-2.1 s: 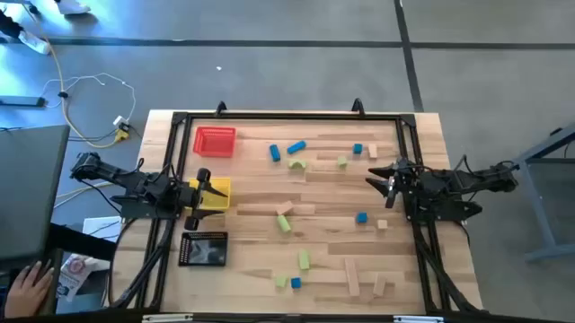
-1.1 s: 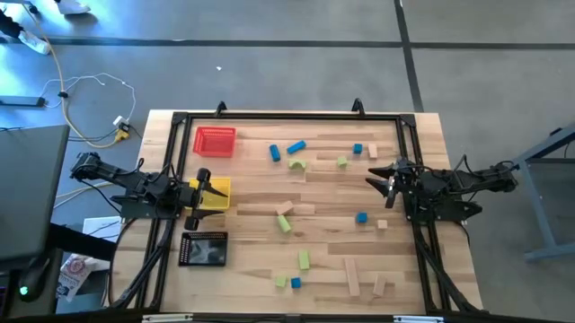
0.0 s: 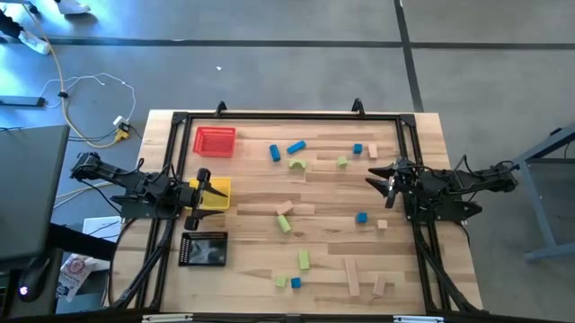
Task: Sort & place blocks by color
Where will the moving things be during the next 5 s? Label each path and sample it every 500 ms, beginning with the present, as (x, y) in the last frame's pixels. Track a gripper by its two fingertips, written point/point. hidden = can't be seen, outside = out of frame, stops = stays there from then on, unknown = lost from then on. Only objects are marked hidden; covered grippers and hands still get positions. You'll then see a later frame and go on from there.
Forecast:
robot's left gripper: (227, 198)/(224, 212) (227, 198)/(224, 212) (227, 198)/(224, 212) (227, 198)/(224, 212) (227, 198)/(224, 212) (227, 198)/(224, 212) (228, 191)/(226, 205) (224, 171)/(227, 185) (221, 164)/(226, 177) stops
robot's right gripper: (365, 178)/(367, 171) (365, 178)/(367, 171) (365, 178)/(367, 171) (365, 178)/(367, 171) (365, 178)/(368, 171) (366, 176)/(367, 171) (372, 162)/(373, 158) (375, 155)/(375, 149) (366, 137)/(372, 131) (360, 134)/(368, 132) (345, 148)/(354, 148)

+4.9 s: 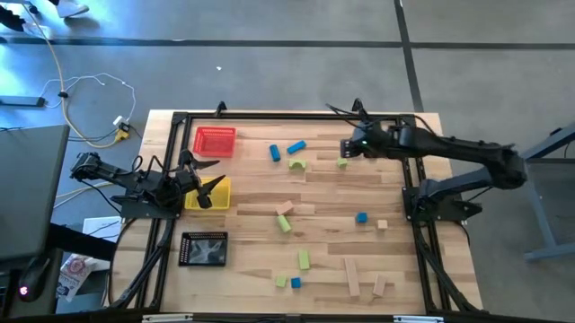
green cube: (342, 162) (342, 162) (342, 162) (342, 162) (342, 162) hidden (287, 157) (277, 157) (274, 162) (270, 174) (270, 165)
robot's left gripper: (220, 163)/(225, 175) (220, 163)/(225, 175) (220, 163)/(225, 175) (220, 163)/(225, 175) (220, 163)/(225, 175) (220, 163)/(225, 175) (219, 161)/(222, 173) (216, 151)/(220, 163) (239, 156)/(242, 168) (251, 165)/(251, 176) (257, 161)/(256, 174)
robot's right gripper: (348, 146)/(356, 145) (342, 155)/(350, 155) (338, 158)/(346, 157) (339, 160)/(347, 159) (340, 161)/(344, 160) (312, 158)/(315, 157) (285, 158)/(288, 155) (276, 160)/(278, 155) (275, 166)/(276, 162) (272, 176)/(272, 171) (271, 169)/(271, 163)

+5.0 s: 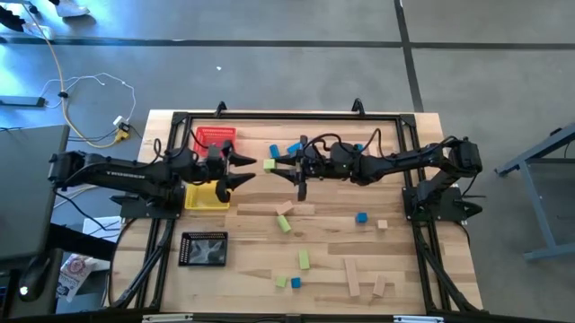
green cube: (270, 165) (270, 164) (270, 165) (270, 166) (267, 161) (252, 144) (229, 126) (224, 126) hidden hidden hidden
robot's left gripper: (257, 161)/(256, 174) (269, 160)/(269, 173) (277, 162)/(277, 174) (277, 165)/(277, 172) (276, 166)/(276, 173) (247, 137)/(251, 142) (224, 124)/(229, 128) (220, 127)/(225, 130) (217, 131)/(224, 135) (225, 128)/(233, 134) (241, 130)/(248, 137)
robot's right gripper: (271, 169)/(271, 163) (271, 169)/(271, 163) (271, 170)/(272, 164) (271, 171)/(272, 165) (272, 175)/(273, 163) (273, 173)/(276, 161) (274, 175)/(277, 163) (275, 175)/(279, 163) (276, 176)/(280, 163) (276, 176)/(280, 164) (280, 162)/(287, 151)

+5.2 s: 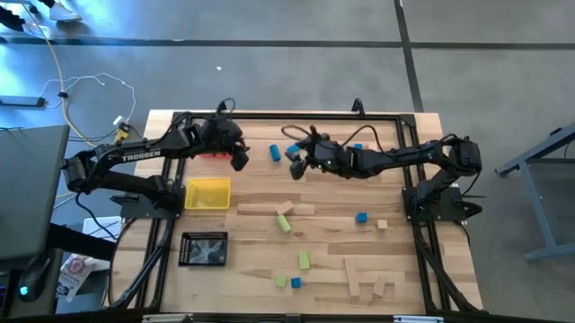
blue cube: (358, 149) hidden hidden hidden (358, 149) hidden hidden hidden hidden hidden (281, 163)
robot's left gripper: (243, 141)/(249, 149) (250, 158)/(254, 167) (252, 163)/(255, 173) (252, 163)/(255, 173) (252, 163)/(255, 173) (252, 163)/(255, 173) (252, 163)/(255, 173) (252, 163)/(255, 173) (252, 163)/(255, 173) (257, 158)/(258, 169) (268, 159)/(269, 171)
robot's right gripper: (287, 151)/(295, 143) (310, 139)/(320, 136) (330, 138)/(342, 136) (347, 141)/(359, 140) (350, 143)/(362, 143) (351, 147)/(363, 147) (351, 150)/(363, 149) (351, 150)/(355, 150) (322, 156)/(327, 155) (291, 164)/(293, 162) (279, 167)/(279, 164)

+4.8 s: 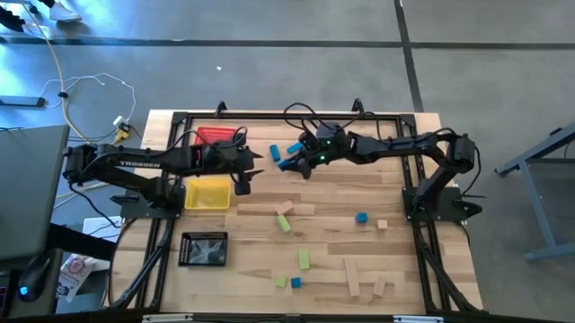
blue cube: (284, 165) (278, 160) (275, 155) (273, 154) (272, 156) (270, 161) (256, 172) (235, 181) hidden hidden hidden
robot's left gripper: (263, 158)/(264, 170) (271, 156)/(272, 168) (272, 152)/(275, 165) (273, 150)/(276, 163) (274, 153)/(275, 161) (270, 157)/(272, 164) (254, 168)/(255, 175) (232, 178)/(233, 185) (215, 190)/(217, 197) (213, 195)/(214, 202) (213, 189)/(217, 201)
robot's right gripper: (282, 167)/(283, 164) (276, 162)/(276, 159) (275, 156)/(275, 153) (272, 158)/(272, 155) (272, 160)/(272, 156) (272, 160)/(273, 154) (273, 164)/(275, 157) (275, 167)/(277, 160) (276, 170)/(279, 163) (279, 170)/(284, 163) (279, 174)/(283, 166)

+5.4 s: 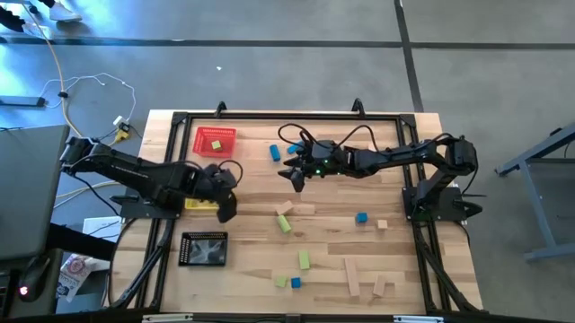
robot's left gripper: (233, 189)/(238, 200) (256, 183)/(260, 195) (263, 171)/(268, 183) (275, 179)/(280, 191) (281, 190)/(286, 202) (284, 196)/(288, 207) (284, 201)/(288, 212) (284, 203)/(285, 208) (266, 201)/(267, 207) (235, 207)/(235, 214) (211, 231)/(210, 237)
robot's right gripper: (278, 172)/(283, 165) (276, 161)/(280, 154) (276, 148)/(281, 141) (278, 143)/(283, 135) (280, 142)/(286, 135) (281, 140)/(287, 134) (281, 142)/(288, 135) (282, 142)/(289, 136) (282, 143)/(289, 135) (283, 147)/(288, 137) (285, 153)/(290, 143)

